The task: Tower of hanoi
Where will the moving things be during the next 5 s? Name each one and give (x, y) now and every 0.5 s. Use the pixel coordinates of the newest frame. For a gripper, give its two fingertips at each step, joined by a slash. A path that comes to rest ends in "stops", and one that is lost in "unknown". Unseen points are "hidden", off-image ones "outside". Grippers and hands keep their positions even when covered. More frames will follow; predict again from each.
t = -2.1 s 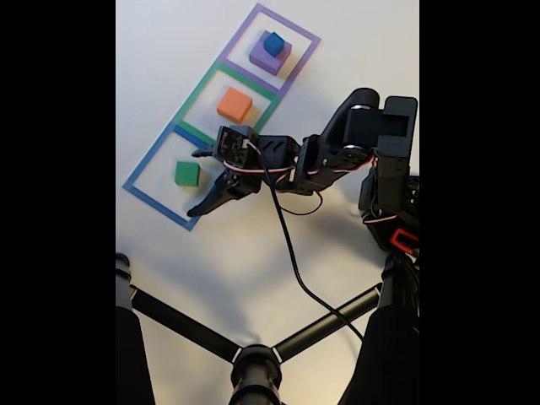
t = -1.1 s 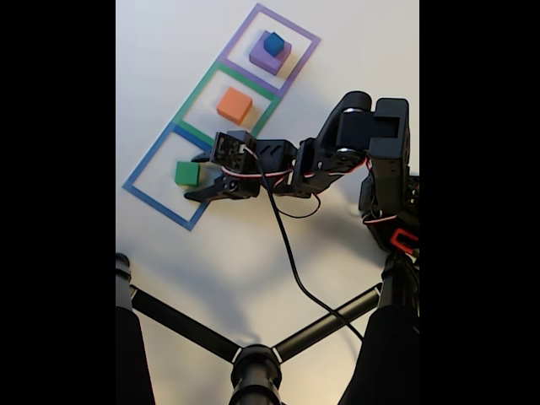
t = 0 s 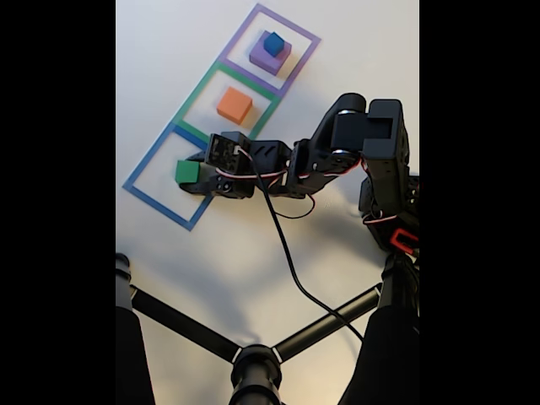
green cube: (187, 172) (194, 166) (237, 126) (279, 85) (292, 65) (272, 74) (251, 85) (241, 89) (235, 92) (234, 96) (232, 99)
black robot gripper: (186, 159)/(180, 186) (194, 154)/(187, 181) (240, 113)/(228, 143) (287, 72)/(268, 105) (302, 53)/(278, 82) (281, 62)/(257, 87) (260, 74)/(237, 96) (248, 77)/(227, 99) (241, 80)/(222, 102) (239, 84)/(221, 106) (236, 85)/(217, 111)

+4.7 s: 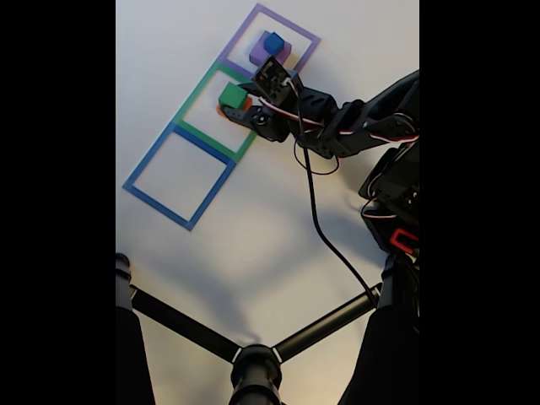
black robot gripper: (238, 85)/(221, 107) (235, 85)/(215, 114) (225, 72)/(201, 109) (239, 42)/(225, 60) (309, 9)/(296, 22) (343, 0)/(315, 23) (322, 0)/(281, 34) (303, 7)/(258, 39) (293, 17)/(251, 45) (289, 25)/(248, 55) (286, 31)/(248, 58)

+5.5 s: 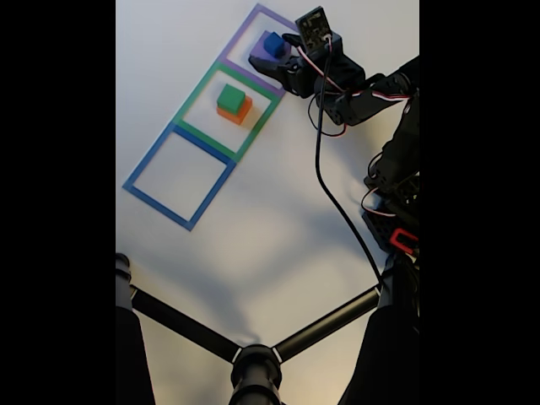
small blue cube: (274, 45) (276, 43) (276, 39) (268, 26) (282, 17) (272, 28) (254, 44) (236, 59) (231, 71) (232, 81) (231, 85)
black robot gripper: (282, 36)/(249, 59) (282, 35)/(259, 52) (282, 32)/(265, 44) (276, 17)/(257, 31) (289, 8)/(273, 23) (278, 19)/(262, 34) (260, 34)/(244, 50) (242, 48)/(226, 65) (236, 59)/(220, 76) (237, 69)/(221, 86) (236, 74)/(221, 90)

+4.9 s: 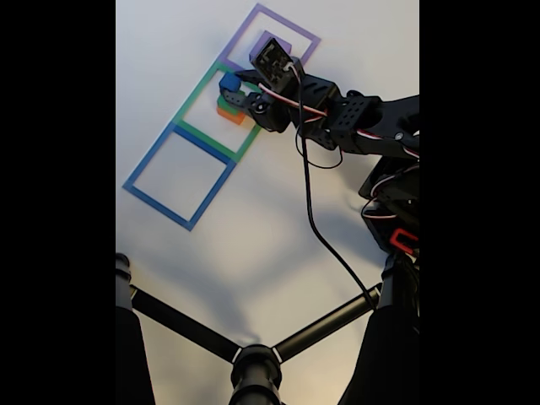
black robot gripper: (235, 73)/(220, 89) (238, 77)/(224, 94) (235, 76)/(213, 107) (276, 51)/(258, 75) (316, 26)/(303, 42) (357, 2)/(348, 10) (333, 3)/(322, 18) (343, 1)/(289, 34) (323, 16)/(268, 50) (318, 28)/(265, 64) (314, 34)/(261, 74)

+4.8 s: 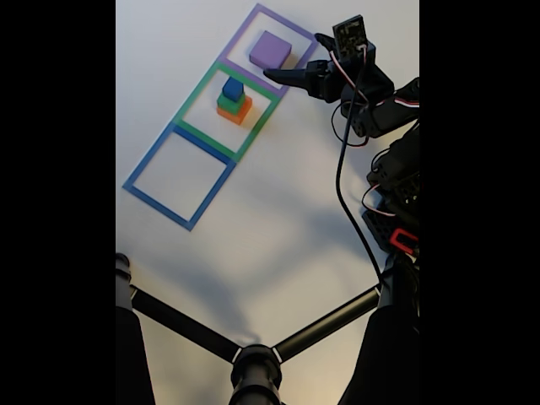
black robot gripper: (316, 35)/(263, 73) (311, 33)/(258, 75) (304, 34)/(252, 78) (296, 40)/(247, 84) (294, 40)/(246, 83) (289, 39)/(243, 83) (285, 38)/(241, 78) (284, 37)/(248, 64) (285, 37)/(254, 57) (283, 33)/(250, 54) outside

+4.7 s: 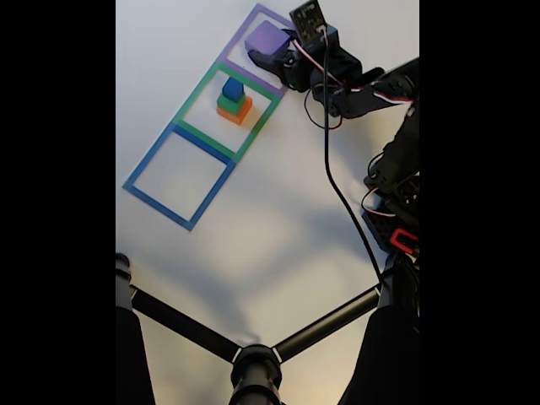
large purple block: (267, 41) hidden hidden (251, 84) (229, 120) (207, 155) (199, 161) (189, 168) (188, 170) stops
black robot gripper: (282, 30)/(248, 52) outside outside (267, 56)/(238, 113) (239, 94)/(218, 145) (212, 132)/(198, 177) (204, 140)/(191, 181) (193, 147)/(181, 188) (189, 148)/(179, 193) (184, 149)/(175, 196) (172, 145)/(164, 192)

